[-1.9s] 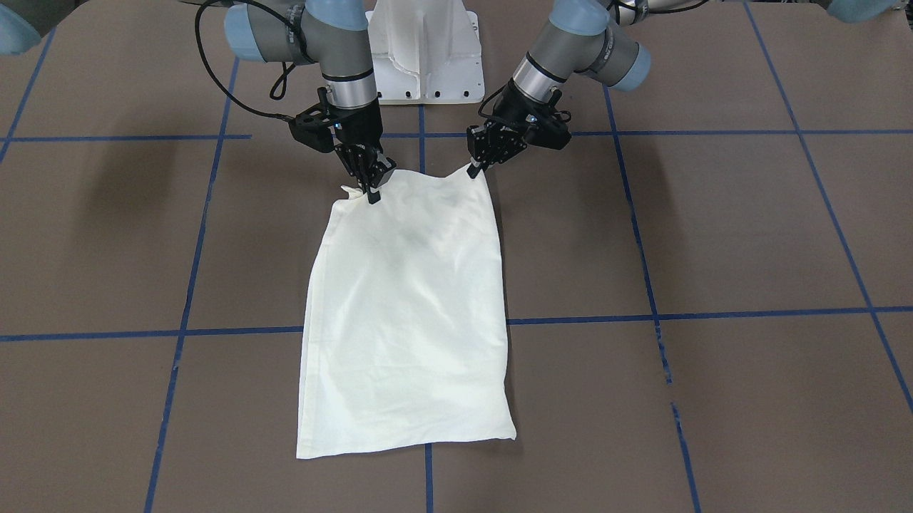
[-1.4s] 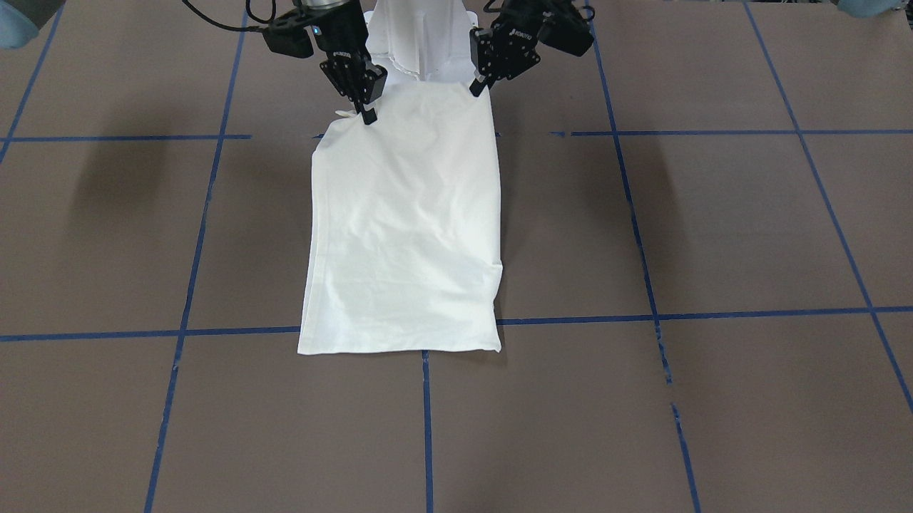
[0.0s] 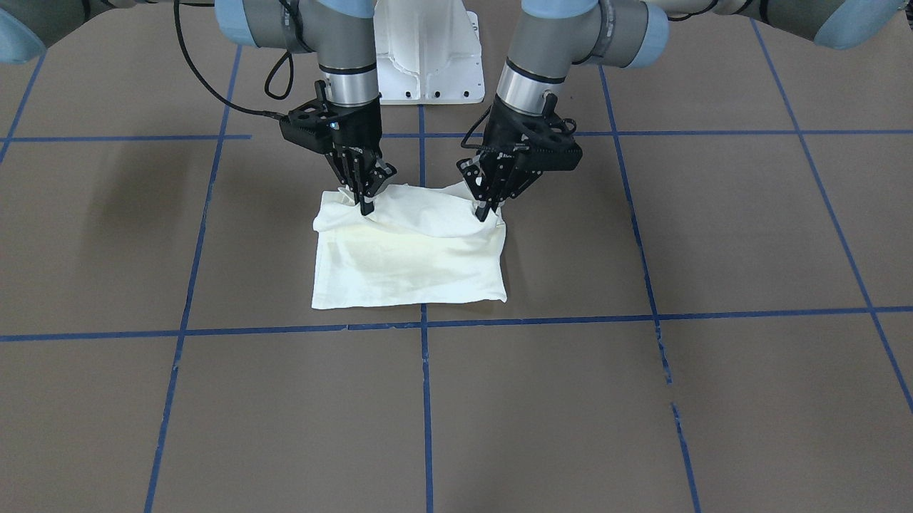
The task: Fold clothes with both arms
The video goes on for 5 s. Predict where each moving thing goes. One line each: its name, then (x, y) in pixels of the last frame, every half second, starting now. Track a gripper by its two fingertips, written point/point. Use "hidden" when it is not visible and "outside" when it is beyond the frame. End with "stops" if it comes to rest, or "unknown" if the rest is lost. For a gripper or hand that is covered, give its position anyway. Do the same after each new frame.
white cloth: (411, 248) (409, 253) (408, 257) (406, 258) (405, 260) (404, 262) (404, 265) stops
robot's left gripper: (485, 216)/(481, 216) (485, 262)/(481, 263) (485, 268)/(482, 269) (491, 260)/(476, 261) (540, 238)/(488, 230) stops
robot's right gripper: (366, 213)/(363, 212) (369, 249)/(366, 248) (362, 261)/(359, 260) (371, 268)/(356, 261) (409, 242)/(360, 233) (403, 252)/(354, 246) (370, 293)/(319, 285) (330, 363)/(275, 354) (368, 349)/(311, 343) (399, 320)/(351, 311) (385, 317)/(367, 312)

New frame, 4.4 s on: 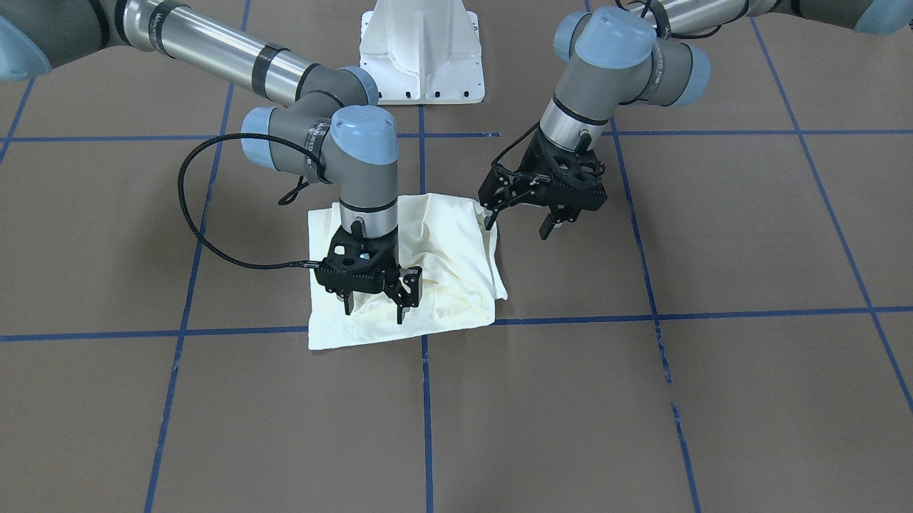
white cloth: (404, 271) (404, 271) (404, 271) (404, 271) (404, 271) (404, 271) (404, 271) (400, 274) (391, 285) stops
robot's left gripper: (539, 237)/(488, 228) (539, 237)/(488, 228) (539, 237)/(488, 228) (539, 237)/(488, 227) (539, 237)/(488, 228) (539, 237)/(489, 229) (539, 238)/(489, 229) (540, 238)/(489, 229) (540, 238)/(489, 229) (535, 238)/(484, 228) (503, 244)/(459, 234)
robot's right gripper: (399, 321)/(349, 312) (388, 317)/(364, 311) (376, 315)/(376, 315) (348, 336)/(348, 336) (346, 342)/(345, 342) (386, 330)/(346, 318) (388, 319)/(351, 307) (355, 331)/(355, 331) (331, 349)/(331, 349) (328, 362)/(317, 358) (323, 369)/(270, 360)

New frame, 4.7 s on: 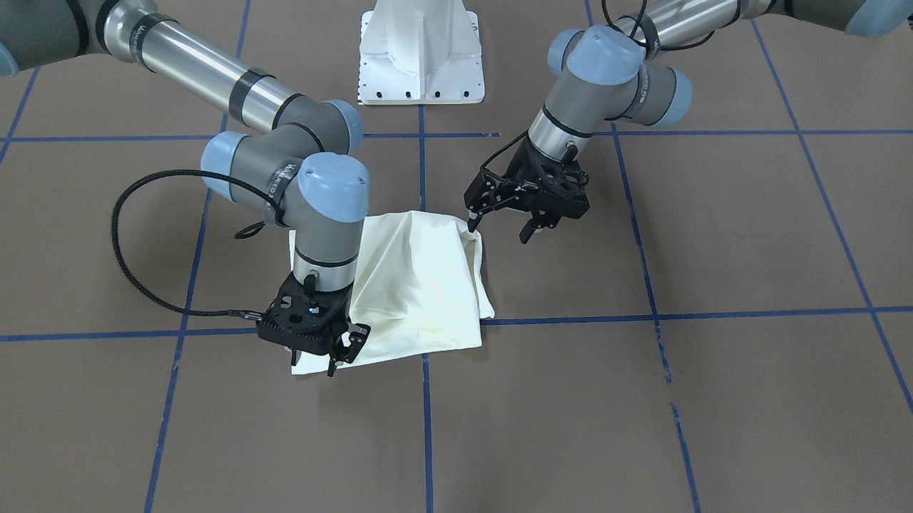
robot's left gripper: (522, 240)/(473, 229) (492, 240)/(450, 231) (466, 223)/(428, 218) (475, 240)/(439, 237) (481, 254)/(444, 253) (465, 240)/(427, 235) (458, 226)/(425, 220) (454, 215)/(439, 211) (451, 212)/(450, 212) (464, 212)/(462, 211) (465, 212)/(463, 211)
robot's right gripper: (328, 371)/(300, 363) (320, 365)/(258, 356) (313, 362)/(251, 354) stops

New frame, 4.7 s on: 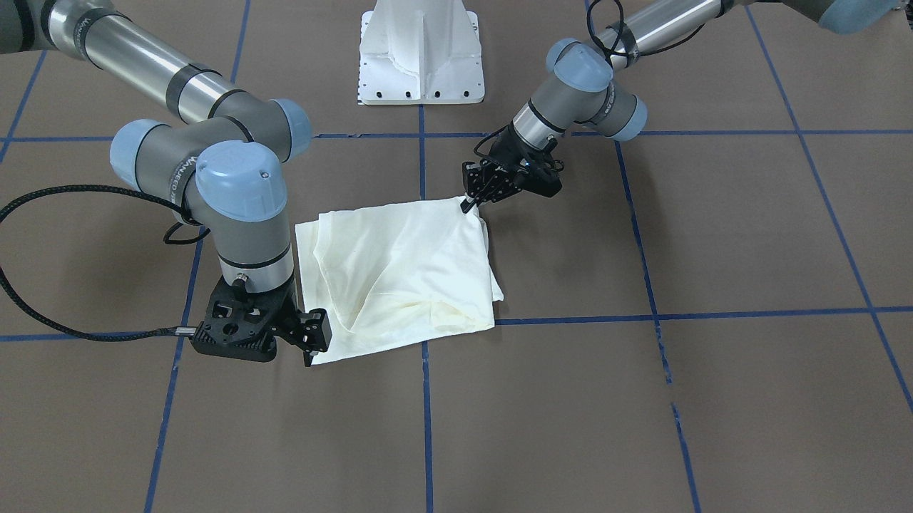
robot's left gripper: (465, 212)/(463, 211) (468, 209)/(459, 207) (482, 186)/(445, 171) (466, 201)/(427, 190) (470, 214)/(431, 207) (470, 212)/(432, 206) (466, 209)/(428, 200) (485, 220)/(441, 211) (577, 243)/(522, 231) (751, 206)/(683, 191) outside/(868, 155)
robot's right gripper: (306, 361)/(245, 353) (308, 361)/(247, 353) (308, 361)/(248, 354) (308, 361)/(248, 354) (308, 361)/(248, 354) (308, 361)/(248, 354) (314, 358)/(254, 353) (307, 359)/(247, 354) (200, 352)/(130, 352) outside outside

